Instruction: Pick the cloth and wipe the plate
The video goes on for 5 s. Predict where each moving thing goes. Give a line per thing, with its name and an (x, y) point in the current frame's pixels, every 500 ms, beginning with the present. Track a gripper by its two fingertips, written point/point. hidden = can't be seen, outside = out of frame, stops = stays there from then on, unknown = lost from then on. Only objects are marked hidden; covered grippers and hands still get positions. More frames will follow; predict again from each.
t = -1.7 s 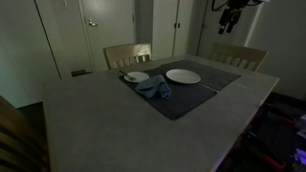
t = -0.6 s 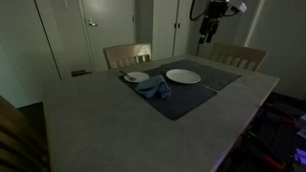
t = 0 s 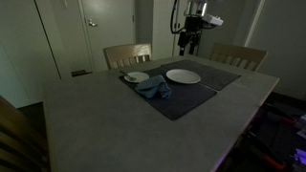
blue cloth: (154, 87) (154, 87) (154, 87) (154, 87) (154, 87) (154, 87) (154, 88) (154, 89) (152, 90) (151, 84) (153, 71)
gripper: (191, 53)/(183, 55) (185, 57)/(175, 58) (182, 56)/(172, 58) (169, 55)/(156, 57) (167, 65)/(151, 69) (169, 79)/(153, 83) (164, 86)/(147, 89) (164, 89)/(147, 92) (160, 92)/(149, 93) (153, 89)/(151, 89) (155, 72)/(153, 72)

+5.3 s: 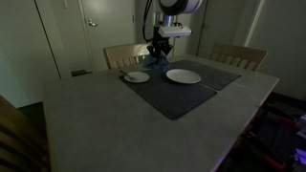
blue cloth: (157, 62) (168, 59) (177, 59) (184, 61) (187, 66) (189, 71) (186, 74) (181, 73) (177, 72) (179, 73) (181, 74)
gripper: (159, 64)/(157, 64) (171, 59)/(170, 60) (186, 59)/(184, 60) (186, 60)/(184, 60) (189, 66)/(187, 67) (193, 74)/(191, 74) (189, 77)/(187, 78) (183, 78)/(181, 78) (178, 75)/(176, 75) (185, 73)/(183, 73) (184, 78)/(182, 78)

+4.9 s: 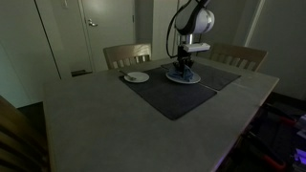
blue cloth: (181, 74) (178, 75) (188, 74) (183, 73) (180, 73) (182, 75) (192, 75) (185, 73) (173, 73) (158, 69) (147, 76)
gripper: (185, 77)/(183, 77) (180, 80)/(178, 80) (191, 77)/(189, 78) (189, 74)/(187, 74) (180, 76)/(179, 76) (186, 80)/(184, 81) (196, 78)/(194, 78) (188, 76)/(186, 76) (175, 78)/(174, 78) (162, 71)/(160, 71) (150, 80)/(148, 80)

